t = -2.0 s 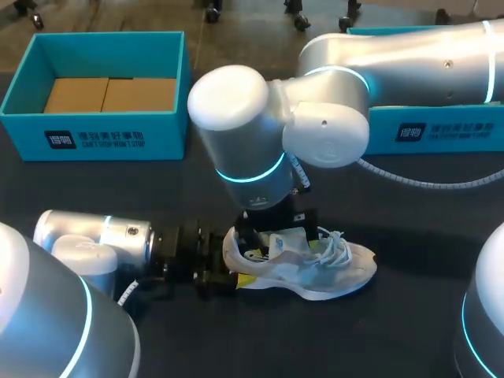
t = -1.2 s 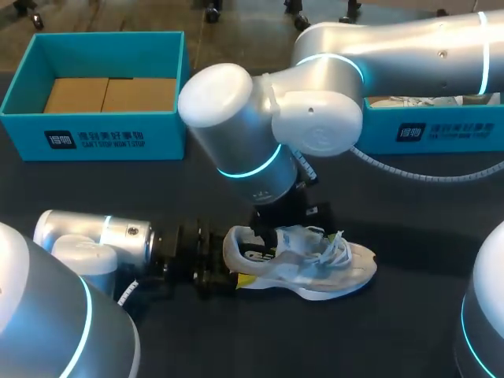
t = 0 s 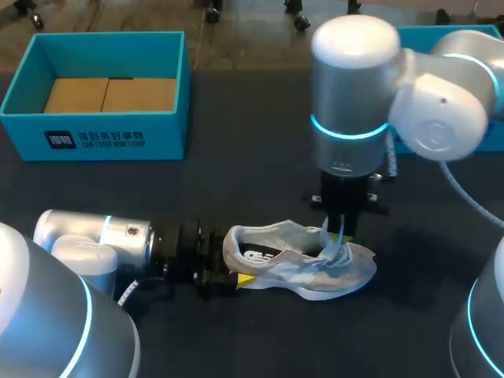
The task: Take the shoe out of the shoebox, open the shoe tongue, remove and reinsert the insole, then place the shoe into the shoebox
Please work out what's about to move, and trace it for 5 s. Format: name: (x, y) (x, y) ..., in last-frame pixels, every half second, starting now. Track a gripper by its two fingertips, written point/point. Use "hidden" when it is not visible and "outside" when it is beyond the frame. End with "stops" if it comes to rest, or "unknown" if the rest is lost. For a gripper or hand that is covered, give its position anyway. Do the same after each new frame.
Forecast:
robot's right gripper: (340, 242)/(341, 242) (360, 246)/(362, 246) (356, 253)/(367, 256) (350, 255)/(366, 264) (340, 232)/(365, 243) (315, 203)/(347, 208) (293, 210)/(298, 208) (266, 220)/(266, 220) (246, 231)/(246, 231) (253, 239)/(253, 239) (264, 247)/(264, 247)

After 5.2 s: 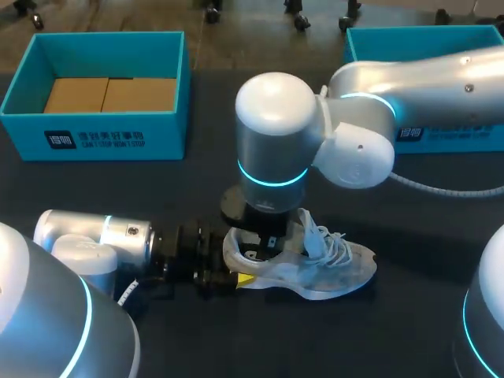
robot's right gripper: (269, 252)/(269, 252) (284, 254)/(284, 254) (289, 267)/(295, 248) (287, 274)/(290, 261) (286, 275)/(286, 273) (291, 263)/(291, 262) (296, 253)/(296, 252) (295, 256)/(298, 244) (286, 256)/(289, 242) (281, 262)/(283, 256) (281, 255)/(281, 254)

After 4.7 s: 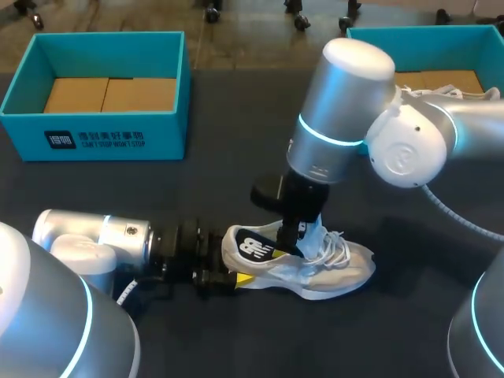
black insole with white logo: (298, 263) (295, 258) (281, 257) (275, 252) (275, 252) (275, 252) (275, 252) (272, 246) (267, 233) (245, 186) (261, 165)
robot's right gripper: (278, 258)/(278, 257) (282, 254)/(282, 253) (266, 252)/(266, 251) (259, 253)/(257, 242) (262, 256)/(263, 236) (260, 254)/(263, 241) (256, 252)/(258, 244) (254, 244)/(255, 243) (253, 230)/(253, 229) (228, 179)/(228, 179) (234, 165)/(234, 165)

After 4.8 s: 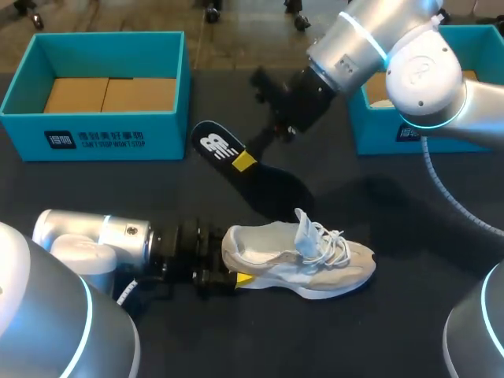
black insole with white logo: (254, 172) (269, 156) (291, 151) (311, 111) (324, 106) (330, 106) (337, 110) (346, 127) (349, 130) stops
robot's left gripper: (254, 244)/(254, 276) (254, 244)/(254, 276) (254, 244)/(254, 276) (254, 244)/(254, 276) (254, 244)/(254, 276) (254, 244)/(254, 276) (254, 244)/(254, 276) (254, 244)/(254, 276) (249, 244)/(248, 281) (238, 240)/(236, 276) (232, 235)/(230, 271)
robot's right gripper: (237, 168)/(237, 168) (238, 151)/(238, 151) (281, 145)/(281, 145) (301, 95)/(301, 95) (316, 93)/(316, 92) (329, 77)/(329, 77) (331, 96)/(331, 96) (343, 114)/(343, 113) stops

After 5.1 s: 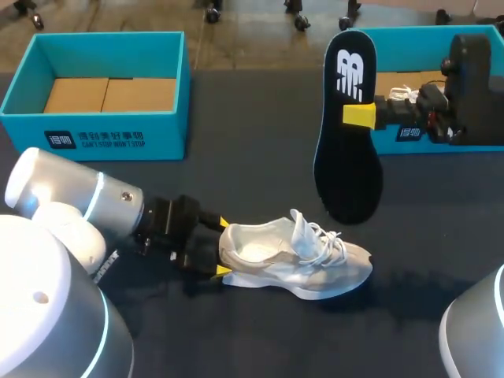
robot's left gripper: (231, 234)/(230, 271) (227, 226)/(223, 264) (232, 224)/(229, 262) (241, 230)/(237, 269) (246, 230)/(244, 270) (256, 206)/(254, 247) (252, 192)/(252, 229) (264, 196)/(265, 233) (274, 210)/(276, 246) (276, 230)/(277, 242) (278, 233)/(278, 236)

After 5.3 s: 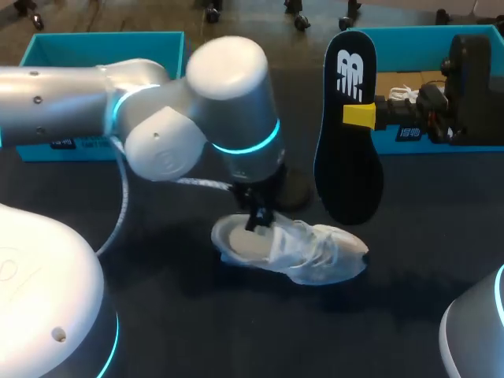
white and beige sneaker: (290, 249) (274, 247) (252, 246) (231, 253) (239, 270) (253, 279) (264, 284) stops
robot's left gripper: (273, 224)/(272, 226) (262, 217)/(261, 219) (253, 210)/(251, 212) (245, 222)/(242, 223) (254, 240)/(251, 241) (264, 250)/(261, 250) (277, 258)/(275, 258) (288, 256)/(274, 257) (315, 214)/(273, 227) (304, 171)/(267, 193) (290, 143)/(266, 172)

